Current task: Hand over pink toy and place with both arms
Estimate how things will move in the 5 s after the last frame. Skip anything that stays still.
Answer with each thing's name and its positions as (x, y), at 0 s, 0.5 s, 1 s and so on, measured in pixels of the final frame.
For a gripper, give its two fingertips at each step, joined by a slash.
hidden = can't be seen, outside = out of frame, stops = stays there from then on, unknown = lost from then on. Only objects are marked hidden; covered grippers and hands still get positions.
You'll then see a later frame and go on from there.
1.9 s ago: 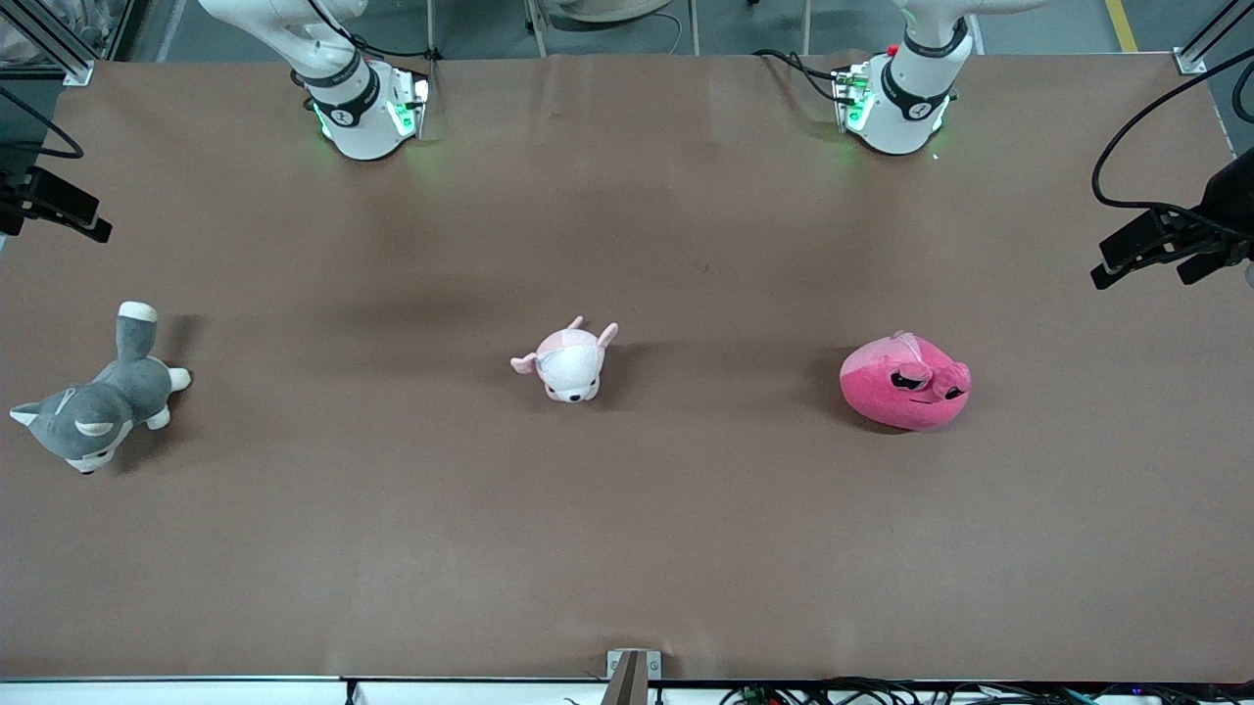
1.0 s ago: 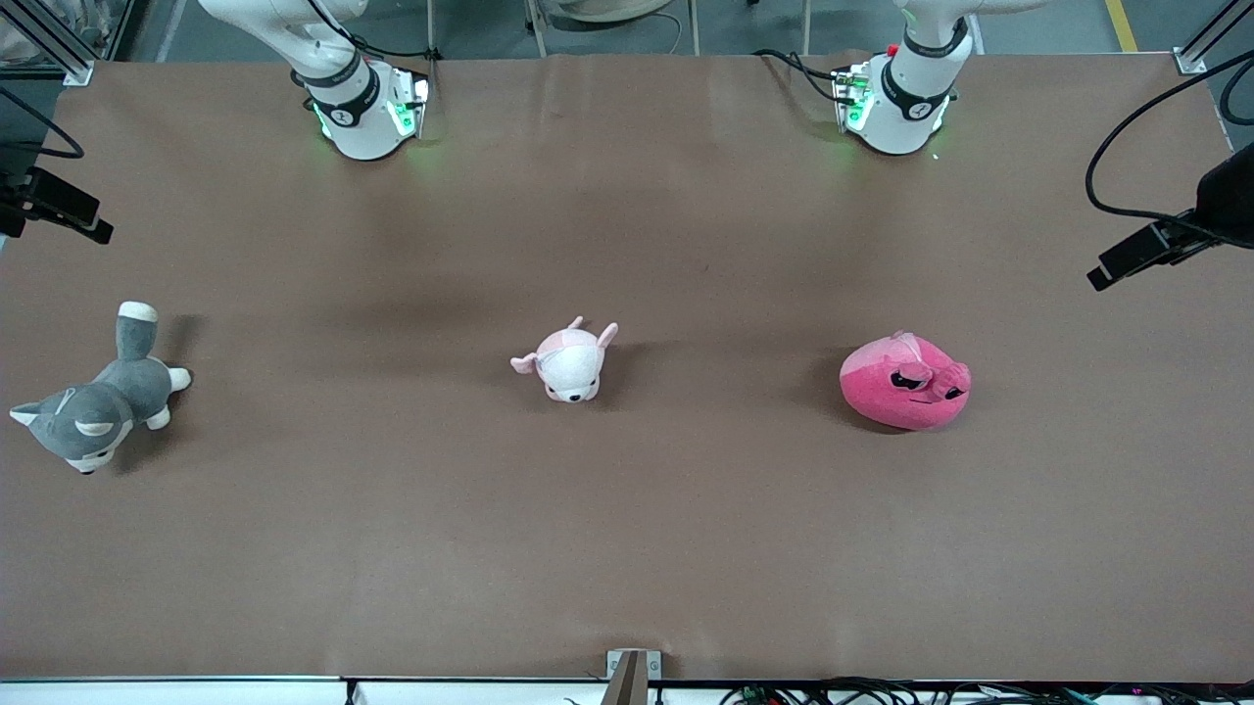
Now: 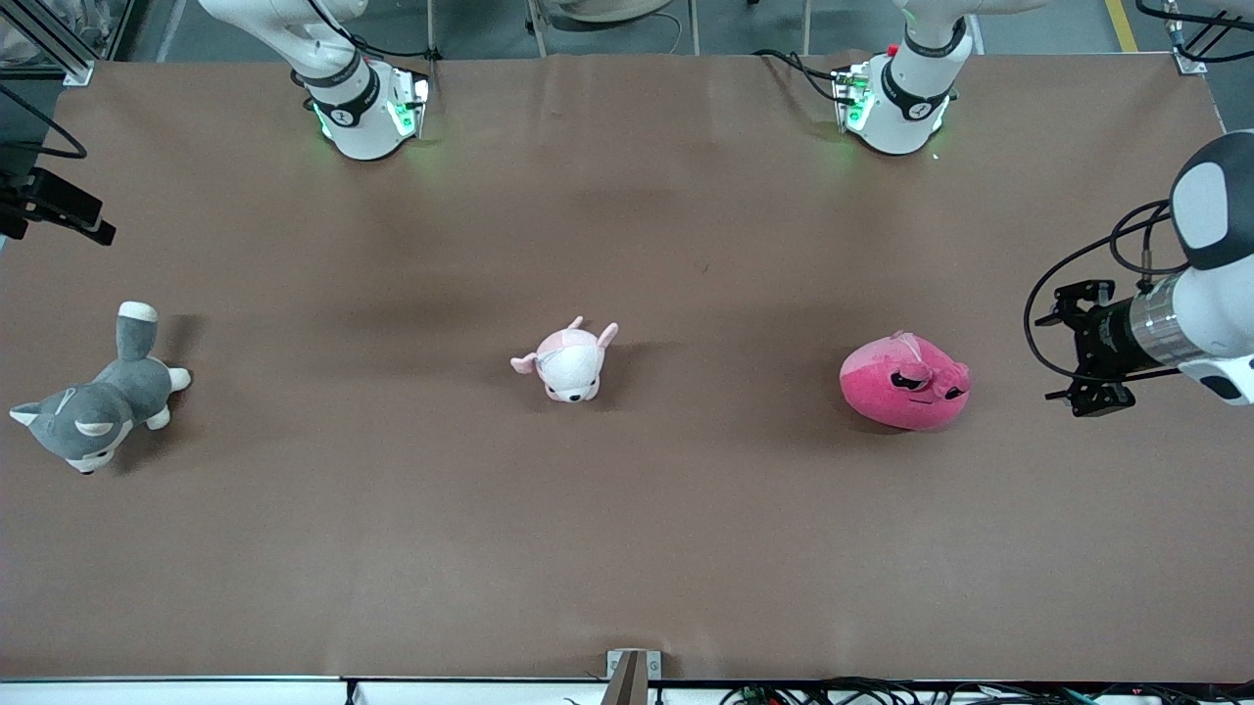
bright pink round plush toy: (903, 382) (903, 382) (903, 382) (903, 382) (903, 382) (904, 393) (870, 395) (763, 369) (638, 315) (563, 305) (546, 309)
robot's left gripper: (1054, 394)/(1043, 326) (1021, 413)/(1005, 349) (986, 413)/(973, 353) (970, 409)/(958, 351) (953, 410)/(943, 361) (946, 393)/(944, 381) (914, 395)/(911, 383) (799, 355)/(796, 342) (658, 290)/(657, 277) (565, 282)/(564, 273) (559, 294)/(557, 285)
robot's right gripper: (27, 232)/(109, 237) (29, 232)/(111, 237) (29, 232)/(111, 237) (29, 232)/(111, 237) (30, 232)/(112, 237) (30, 232)/(112, 237) (29, 231)/(111, 236) (49, 265)/(126, 272) (109, 286)/(171, 312) (254, 247)/(294, 302) (387, 213)/(416, 274)

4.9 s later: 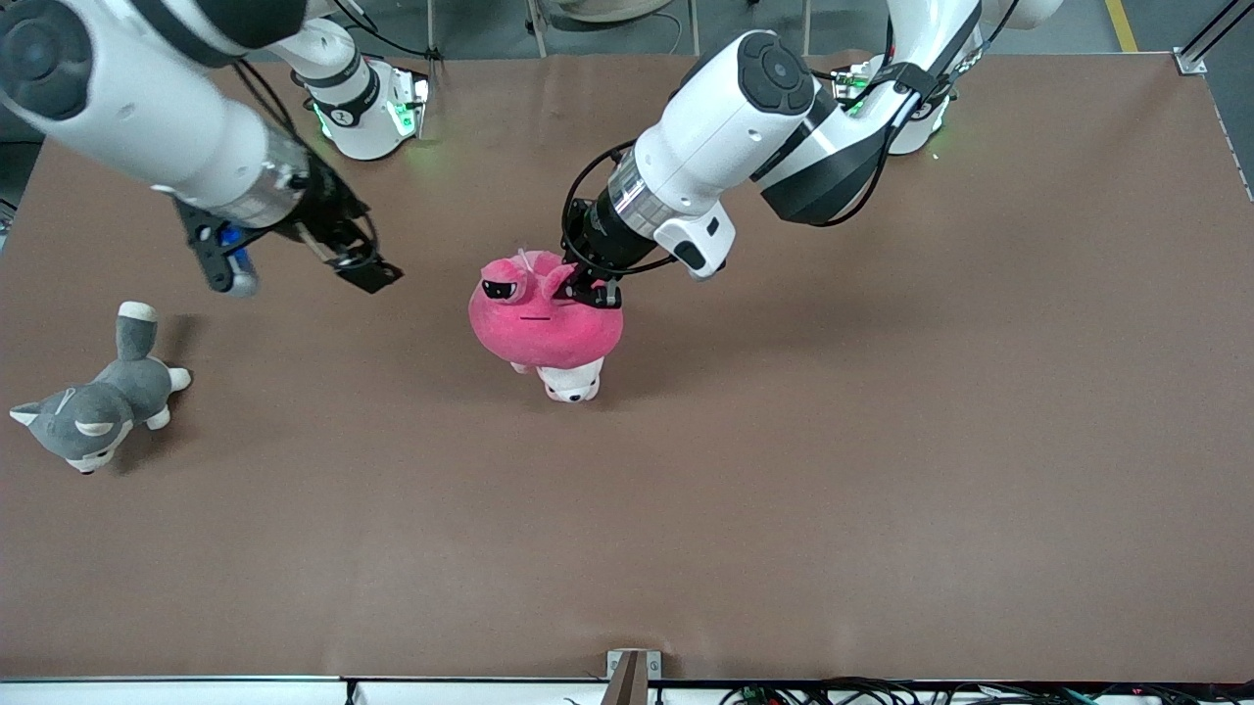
bright pink round plush toy: (547, 309) (543, 308) (542, 307) (543, 306) (511, 314) (438, 332) (365, 349) (352, 343) (341, 352) stops
robot's left gripper: (560, 295)/(558, 286) (555, 291)/(553, 282) (555, 291)/(553, 281) (555, 291)/(553, 282) (558, 303)/(552, 271) (614, 338)/(596, 271) (750, 407)/(730, 338) (841, 438)/(830, 367) (910, 425)/(924, 359) (961, 403)/(1003, 356) (1011, 389)/(1073, 362)
robot's right gripper: (362, 214)/(394, 274) (461, 228)/(482, 290) (496, 258)/(510, 300) (505, 276)/(508, 285) (478, 291)/(481, 300) (352, 330)/(357, 337) (300, 334)/(305, 340) (319, 328)/(323, 332) (292, 322)/(314, 344) (222, 340)/(273, 362) (127, 337)/(198, 343)

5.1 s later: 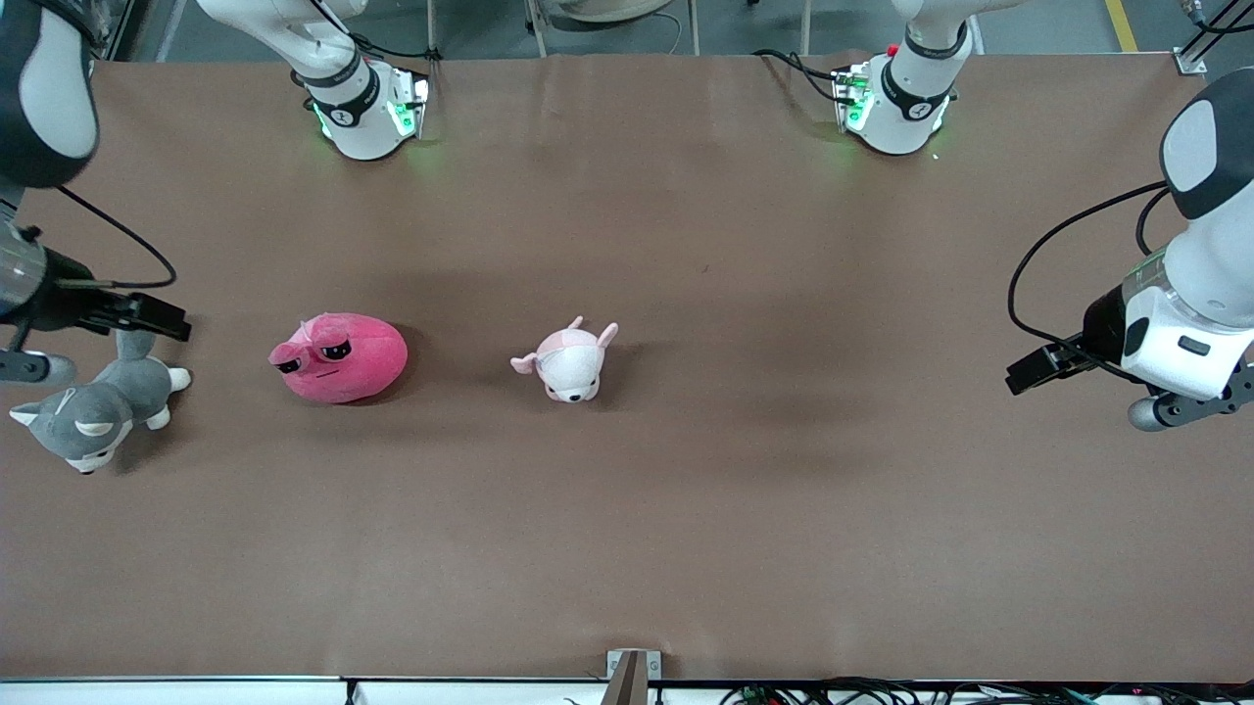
robot's left gripper: (1015, 386)/(1082, 364) (1088, 366)/(1164, 356) (1177, 293)/outside (1171, 281)/outside (1162, 283)/(1247, 276) (1162, 284)/(1247, 278) (1159, 288)/(1243, 282) stops
robot's right gripper: (109, 327)/(183, 332) (74, 312)/(151, 319) (32, 313)/(110, 316) (60, 304)/(138, 305) (48, 252)/(129, 253) (33, 204)/(115, 205) stops

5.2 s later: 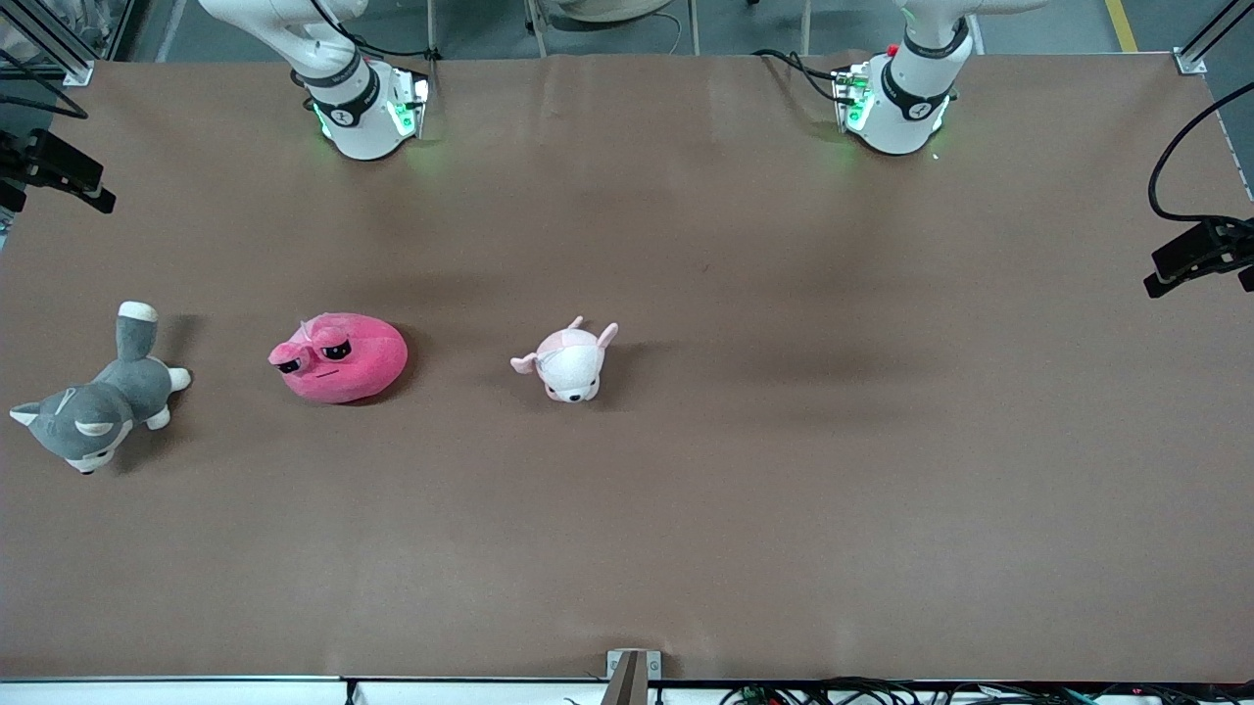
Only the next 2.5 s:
robot's left gripper: (1152, 291)/(1240, 284) (1155, 283)/(1243, 277) (1148, 262)/(1234, 256) (1144, 262)/(1230, 256) (1109, 261)/(1196, 260) (1109, 261)/(1195, 260)

